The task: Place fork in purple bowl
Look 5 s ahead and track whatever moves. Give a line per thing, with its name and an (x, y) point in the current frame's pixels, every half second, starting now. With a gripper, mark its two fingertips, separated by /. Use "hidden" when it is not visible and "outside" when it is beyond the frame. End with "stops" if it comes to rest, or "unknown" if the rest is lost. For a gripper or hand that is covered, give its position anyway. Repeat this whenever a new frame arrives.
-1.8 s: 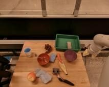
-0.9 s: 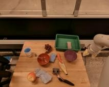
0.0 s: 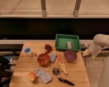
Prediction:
robot's right gripper: (85, 55)/(94, 57) (84, 55)/(93, 57) (73, 54)/(82, 54) (60, 56)/(68, 53) (55, 59)/(62, 54) (55, 58)/(62, 54) (45, 57)/(51, 51) (36, 56)/(42, 50) (37, 58)/(42, 52) (37, 61)/(43, 55) (39, 60)/(44, 55)

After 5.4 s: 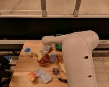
metal fork: (41, 58) (41, 58) (41, 58) (42, 58) (44, 53) (50, 50) (60, 50) (64, 50) (66, 49) (70, 50) (70, 52)
robot's right gripper: (39, 60)/(44, 55) (39, 60)/(43, 56) (40, 59)/(41, 58) (41, 57)/(41, 57) (41, 52)/(42, 52) (48, 49)/(49, 48) (60, 48)/(60, 48) (64, 47)/(64, 47) (65, 47)/(65, 47) (71, 47)/(71, 47) (69, 51)/(71, 51)

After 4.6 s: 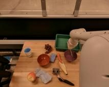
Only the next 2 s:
metal fork: (71, 50) (70, 53) (70, 53) (70, 54) (70, 54)
robot's right gripper: (71, 48)/(71, 48) (68, 51)/(71, 51) (67, 51)/(74, 53) stops

